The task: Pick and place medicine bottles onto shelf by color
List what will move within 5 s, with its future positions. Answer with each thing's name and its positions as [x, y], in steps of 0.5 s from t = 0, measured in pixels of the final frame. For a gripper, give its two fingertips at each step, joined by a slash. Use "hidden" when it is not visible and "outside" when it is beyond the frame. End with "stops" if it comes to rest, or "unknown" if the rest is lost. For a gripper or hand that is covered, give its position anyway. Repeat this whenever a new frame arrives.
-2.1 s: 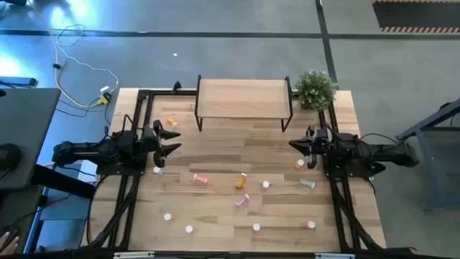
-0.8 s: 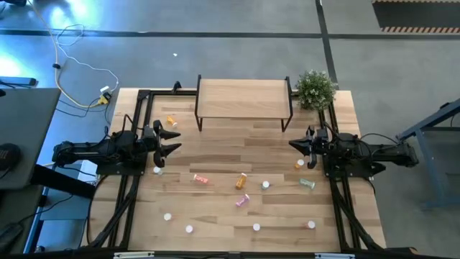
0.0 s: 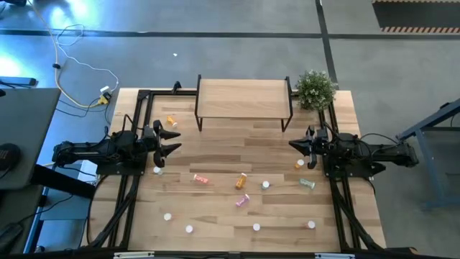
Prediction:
robot's left gripper: [181, 136]/[182, 145] [180, 133]/[181, 139] [178, 128]/[178, 130] [170, 124]/[168, 128] [169, 148]/[168, 156] [160, 154]/[160, 163] [157, 159]/[156, 169] [156, 162]/[155, 172] [157, 164]/[157, 173] stops

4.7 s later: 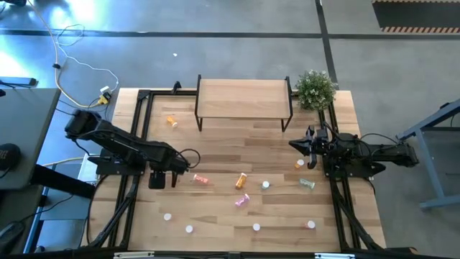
robot's left gripper: [158, 165]/[157, 175] [159, 166]/[158, 172] [158, 170]/[157, 174] [157, 171]/[157, 175] [157, 171]/[157, 175] [157, 169]/[157, 178] [154, 170]/[154, 179] [156, 169]/[155, 177] [155, 172]/[155, 177] [155, 174]/[155, 179] [167, 164]/[168, 169]

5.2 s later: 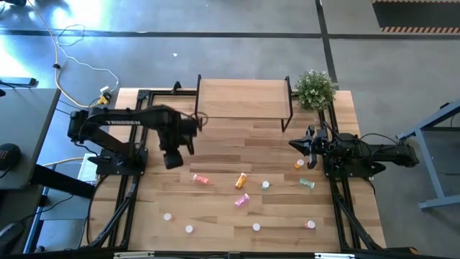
robot's left gripper: [171, 156]/[172, 160] [181, 137]/[183, 141] [193, 131]/[194, 135] [202, 111]/[203, 116] [202, 103]/[204, 107] [206, 108]/[208, 112] [204, 106]/[207, 109] [204, 106]/[208, 109] [203, 105]/[207, 107] [202, 111]/[206, 114] [200, 109]/[204, 112]

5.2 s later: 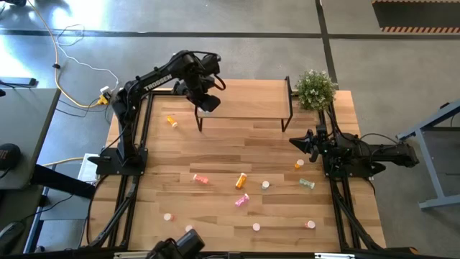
green medicine bottle with white cap: [203, 110] [203, 109] [203, 109] hidden hidden [213, 152] [217, 157] hidden hidden [229, 160] [232, 167]
robot's left gripper: [200, 109]/[204, 111] [200, 109]/[204, 111] [201, 110]/[205, 112] [202, 117]/[206, 120] [206, 135]/[208, 138] [206, 148]/[207, 153] [211, 155]/[211, 160] [213, 159]/[210, 164] [217, 160]/[214, 165] [225, 160]/[220, 164] [231, 161]/[227, 164]
robot's right gripper: [289, 140]/[289, 140] [289, 139]/[289, 139] [290, 137]/[290, 137] [295, 134]/[295, 134] [310, 122]/[308, 120] [277, 135]/[277, 130] [250, 155]/[249, 149] [235, 166]/[233, 162] [230, 161]/[229, 157] [234, 162]/[232, 159] [238, 168]/[235, 165]

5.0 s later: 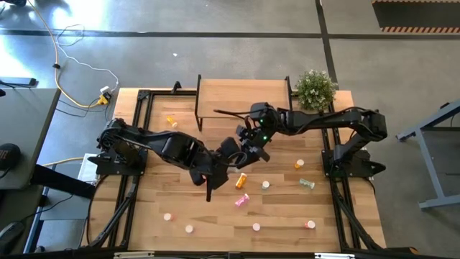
green medicine bottle with white cap: [232, 167] [232, 164] [231, 163] [232, 158] [233, 153] [238, 134] [250, 92] [261, 86] [271, 89] [281, 92] [276, 86]
robot's left gripper: [231, 161]/[227, 164] [234, 160]/[230, 163] [234, 159]/[230, 162] [235, 156]/[229, 160] [231, 152]/[224, 160] [218, 141]/[212, 151] [205, 125]/[202, 137] [201, 118]/[200, 132] [206, 118]/[208, 130] [213, 96]/[217, 107] [206, 81]/[211, 90]
robot's right gripper: [238, 168]/[235, 165] [237, 168]/[235, 166] [236, 167]/[235, 166] [236, 167]/[235, 166] [234, 161]/[233, 160] [233, 142]/[233, 141] [245, 95]/[246, 93] [266, 72]/[269, 70] [268, 87]/[271, 86] [278, 94]/[282, 93] [272, 87]/[276, 87]

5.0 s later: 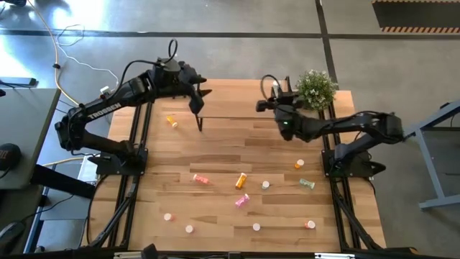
green medicine bottle with white cap: [276, 86] [261, 85] [249, 84] [237, 82] [233, 81] stops
robot's right gripper: [272, 87]/[276, 87] [256, 84]/[260, 84] [246, 85]/[249, 85] [234, 84]/[237, 82] [229, 85]/[231, 83] [228, 83]/[231, 81] [229, 85]/[231, 84] [228, 87]/[233, 83] [227, 87]/[234, 82] [226, 84]/[234, 79] [223, 78]/[231, 73]

